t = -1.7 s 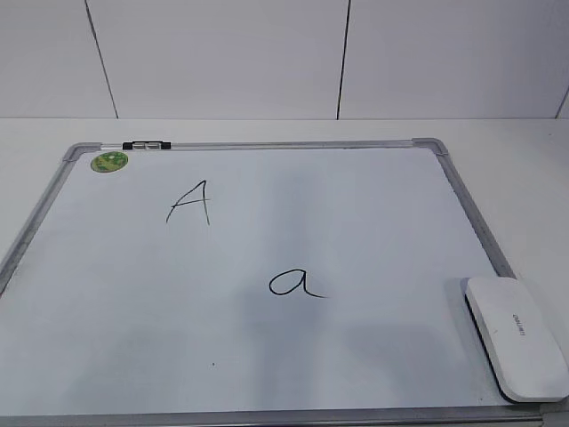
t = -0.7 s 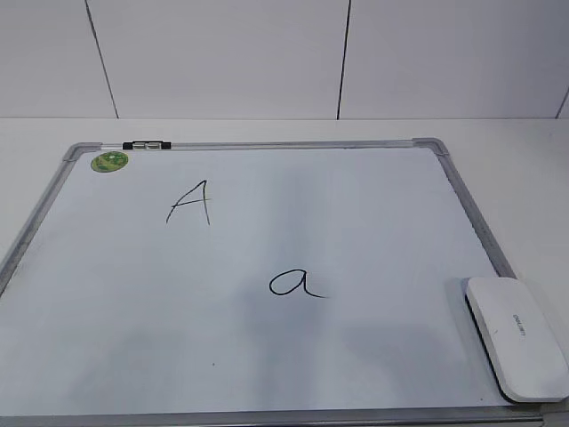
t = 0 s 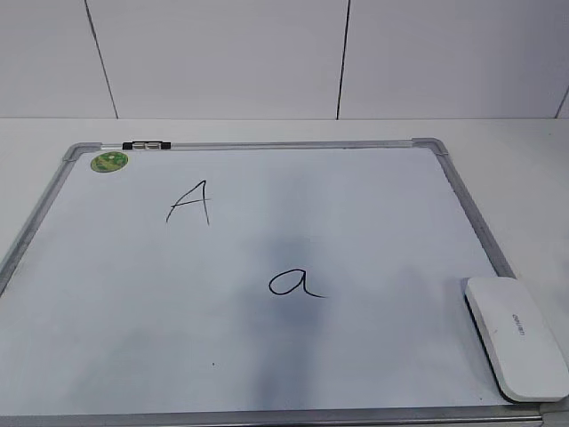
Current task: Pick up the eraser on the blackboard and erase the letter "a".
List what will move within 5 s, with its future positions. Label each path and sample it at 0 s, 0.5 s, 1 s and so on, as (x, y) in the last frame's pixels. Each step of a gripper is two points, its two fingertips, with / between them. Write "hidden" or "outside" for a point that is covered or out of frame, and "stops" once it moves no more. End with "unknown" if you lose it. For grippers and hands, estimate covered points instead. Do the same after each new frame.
robot's right gripper: outside outside outside outside (549, 308)/outside (522, 334)/outside (510, 335)/outside (493, 329)/(560, 324) (489, 344)/(557, 339) (481, 343)/(548, 339) (479, 345)/(542, 342)

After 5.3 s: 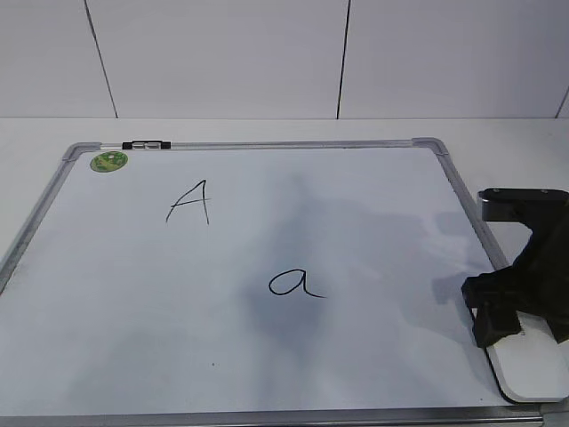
white eraser: (517, 338) (517, 338) (530, 329) (545, 317) (558, 296) (567, 259) (567, 252) stops
robot's left gripper: outside outside outside outside outside outside outside outside outside outside/(10, 215) outside/(24, 230)
robot's right gripper: (485, 344)/(538, 342) (488, 347)/(540, 344) (485, 341)/(537, 339) (493, 315)/(545, 313) (547, 298)/outside (560, 256)/outside stops

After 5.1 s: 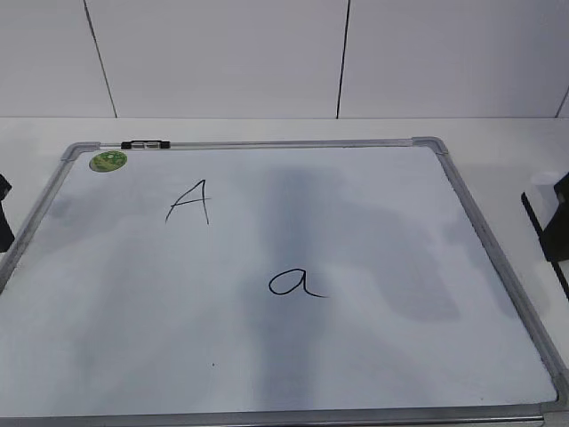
white eraser: (567, 250) (567, 250) (567, 250) (561, 253) (553, 256) (482, 262) (391, 270) (318, 283) (282, 304) (267, 316) (272, 313)
robot's left gripper: (1, 231)/(28, 228) (19, 232)/(37, 230) (21, 236)/(37, 234) (30, 243)/(34, 242) (32, 242)/(33, 242) stops
robot's right gripper: (559, 254)/outside (559, 254)/outside (559, 254)/outside (559, 254)/outside (549, 254)/outside (422, 258)/(471, 241) (324, 267)/(364, 247) (301, 293)/(338, 272) (241, 333)/(277, 301) (261, 313)/(297, 286) (296, 284)/(332, 261)

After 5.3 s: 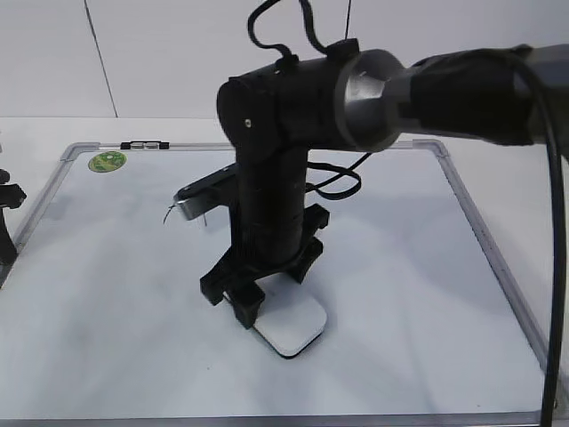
white eraser: (275, 310) (317, 275) (378, 237) (437, 187) (468, 210) (473, 227) (467, 226) (462, 223) (461, 224) (459, 226) (457, 228)
robot's left gripper: (28, 244)/(30, 244) (28, 244)/(29, 244) (28, 244)/(29, 244) (27, 244)/(28, 244) (27, 244)/(28, 244) (27, 244)/(28, 244) (27, 244)/(28, 244) (27, 244)/(28, 244) (27, 244)/(28, 244) (27, 244)/(28, 244) (17, 224)/(38, 221)
robot's right gripper: (250, 324)/(287, 293) (275, 298)/(311, 272) (349, 241)/(385, 223) (407, 179)/(450, 168) (449, 214)/(495, 211) (444, 228)/(489, 227) (437, 224)/(481, 223) (434, 220)/(478, 220) (432, 221)/(480, 221) (430, 214)/(480, 213) (437, 184)/(487, 183)

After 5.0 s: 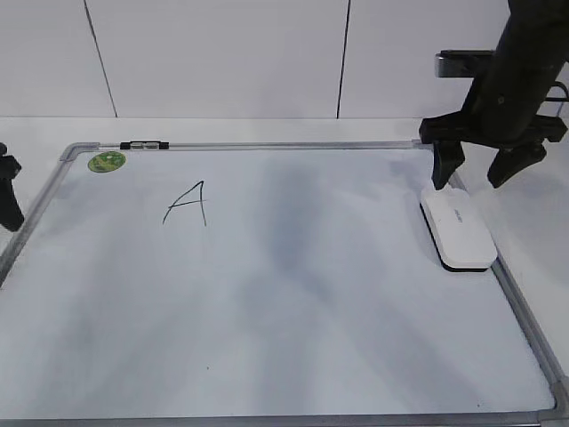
robot's left gripper: (15, 218)/(40, 215) outside/(8, 125) outside outside stops
robot's right gripper: (437, 185)/(488, 183) (457, 160)/(510, 156) (515, 53)/outside outside outside stops

